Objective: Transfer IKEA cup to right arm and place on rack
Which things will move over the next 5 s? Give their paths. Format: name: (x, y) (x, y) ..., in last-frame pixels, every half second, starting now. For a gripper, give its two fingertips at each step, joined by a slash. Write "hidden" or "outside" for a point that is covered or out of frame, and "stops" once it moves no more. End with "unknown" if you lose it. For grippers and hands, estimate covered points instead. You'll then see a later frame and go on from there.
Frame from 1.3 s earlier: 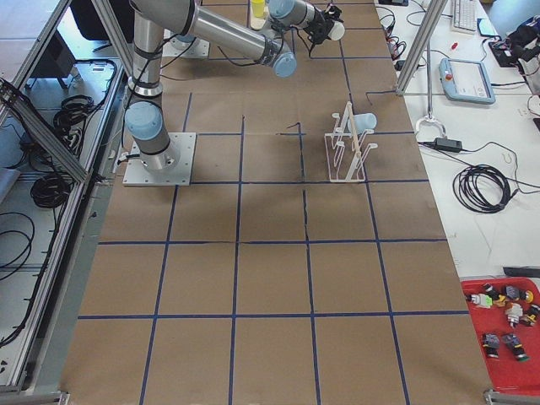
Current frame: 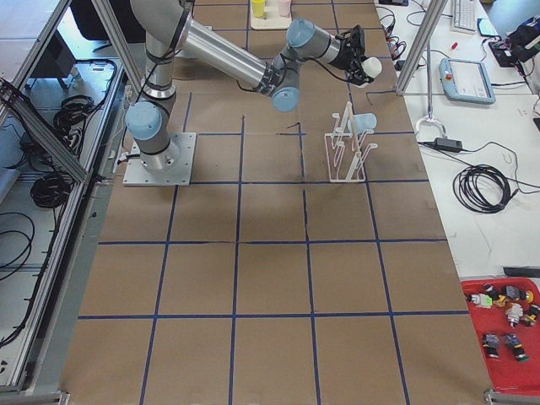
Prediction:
white IKEA cup: (368, 72) (374, 93) (380, 114) (383, 129) (382, 133) (381, 138) (376, 143) (372, 148) (369, 152) stops
robot's left gripper: outside outside outside/(316, 1) outside stops
robot's right gripper: (371, 64)/(372, 81) (380, 92)/(384, 107) (387, 115)/(391, 129) (388, 124)/(392, 137) (389, 130)/(393, 143) (384, 131)/(388, 145) (380, 131)/(384, 147) (381, 128)/(386, 146) (384, 108)/(389, 126) (365, 88)/(370, 106) (336, 78)/(341, 96)

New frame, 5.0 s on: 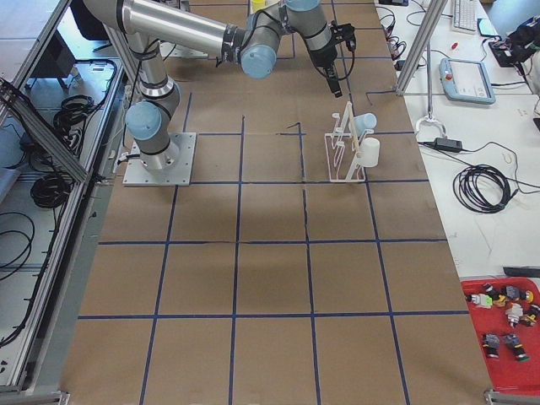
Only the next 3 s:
robot's right gripper: (335, 78)/(340, 96) (305, 58)/(305, 76) (292, 51)/(292, 67) stops

